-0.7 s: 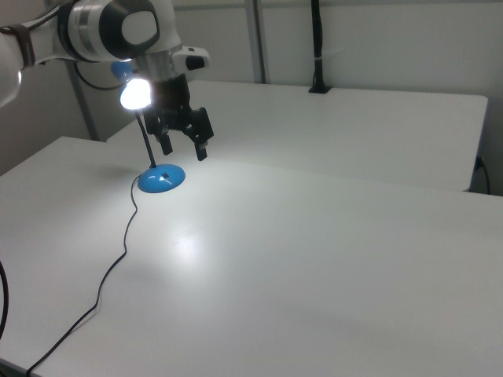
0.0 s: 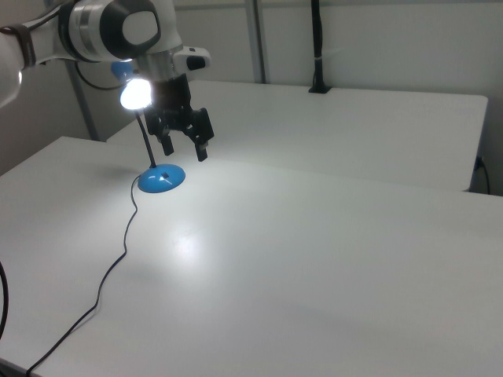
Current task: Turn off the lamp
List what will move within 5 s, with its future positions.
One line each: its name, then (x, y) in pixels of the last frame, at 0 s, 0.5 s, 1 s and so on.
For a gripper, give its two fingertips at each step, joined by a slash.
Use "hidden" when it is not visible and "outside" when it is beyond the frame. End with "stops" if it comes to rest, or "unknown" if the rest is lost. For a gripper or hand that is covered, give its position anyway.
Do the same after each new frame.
gripper: (203, 159)/(172, 154) (190, 163)/(177, 162) (182, 172)/(182, 172) (174, 177)/(173, 177) (167, 172)/(166, 172) (167, 171)/(167, 171) (165, 171)/(165, 171) (167, 176)/(166, 176) (167, 176)/(167, 176) (166, 173)/(151, 176) (165, 186)/(134, 191)

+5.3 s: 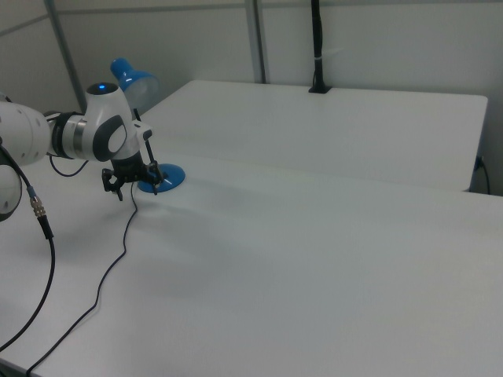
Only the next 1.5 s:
gripper: (156, 193)/(125, 198) (154, 203)/(123, 210) (153, 201)/(122, 203) (156, 172)/(123, 169)

